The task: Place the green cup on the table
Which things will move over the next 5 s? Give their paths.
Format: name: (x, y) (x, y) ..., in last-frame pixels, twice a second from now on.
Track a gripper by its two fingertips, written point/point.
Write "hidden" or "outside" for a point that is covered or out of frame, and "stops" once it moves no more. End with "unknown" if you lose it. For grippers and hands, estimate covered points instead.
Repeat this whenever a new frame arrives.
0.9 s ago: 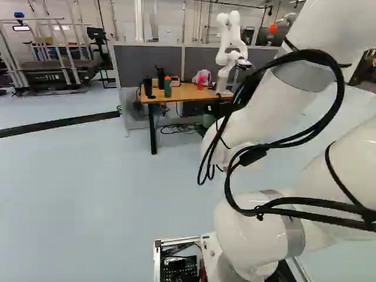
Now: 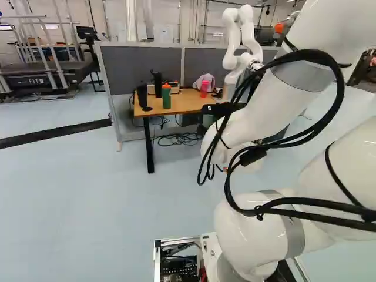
light green cup: (213, 124) (213, 124) (212, 122) (211, 114) (208, 104) (206, 96) hidden hidden hidden hidden hidden
robot gripper: (204, 128)/(224, 128) (204, 128)/(224, 128) (204, 126)/(223, 126) (202, 119)/(221, 119) (201, 108)/(218, 108) (199, 99)/(215, 99) (197, 94)/(212, 94) (194, 92)/(209, 92) (193, 94)/(206, 94) (191, 98)/(204, 98) (190, 101)/(202, 101)

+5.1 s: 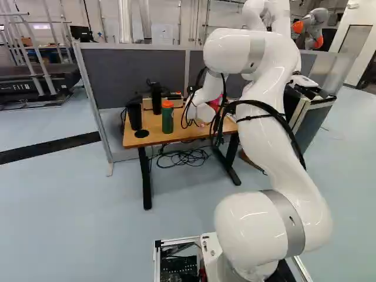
robot gripper: (190, 102)/(202, 102) (189, 107)/(201, 107) (188, 109)/(201, 109) (186, 109)/(204, 109) (186, 109)/(205, 109) (187, 111)/(207, 111) (188, 112)/(208, 112) (188, 114)/(210, 114) (189, 115)/(211, 115) (191, 116)/(215, 116) (193, 119)/(219, 119)

